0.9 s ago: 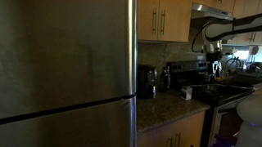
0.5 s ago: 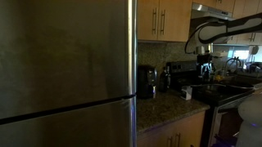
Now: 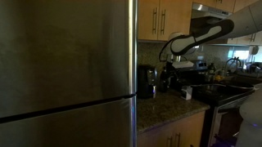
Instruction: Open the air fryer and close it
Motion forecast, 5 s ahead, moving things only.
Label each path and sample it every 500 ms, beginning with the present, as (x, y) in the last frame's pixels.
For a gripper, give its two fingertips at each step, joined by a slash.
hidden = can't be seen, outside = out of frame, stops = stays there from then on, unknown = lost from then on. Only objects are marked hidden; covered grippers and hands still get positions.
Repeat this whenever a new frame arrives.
black air fryer basket: (147, 90) (147, 90) (147, 90) (147, 90) (147, 90) (147, 90) (148, 91) (149, 93) (151, 95) (153, 97) (155, 99)
gripper: (175, 83)/(165, 85) (171, 83)/(162, 85) (166, 85)/(158, 86) (164, 86)/(155, 88) (157, 88)/(149, 89) (154, 88)/(149, 89) (154, 90)/(152, 90) (158, 94)/(156, 94) (161, 96)/(158, 97) (164, 96)/(161, 96) (172, 98)/(166, 101)

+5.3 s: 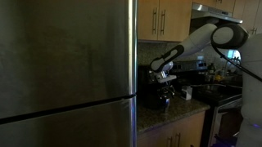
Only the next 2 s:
black air fryer basket: (156, 100) (153, 98) (152, 97) (148, 93) (147, 90)
gripper: (173, 98)/(164, 101) (165, 96)/(157, 99) (165, 95)/(156, 98) (158, 91)/(150, 93) (155, 88)/(147, 90)

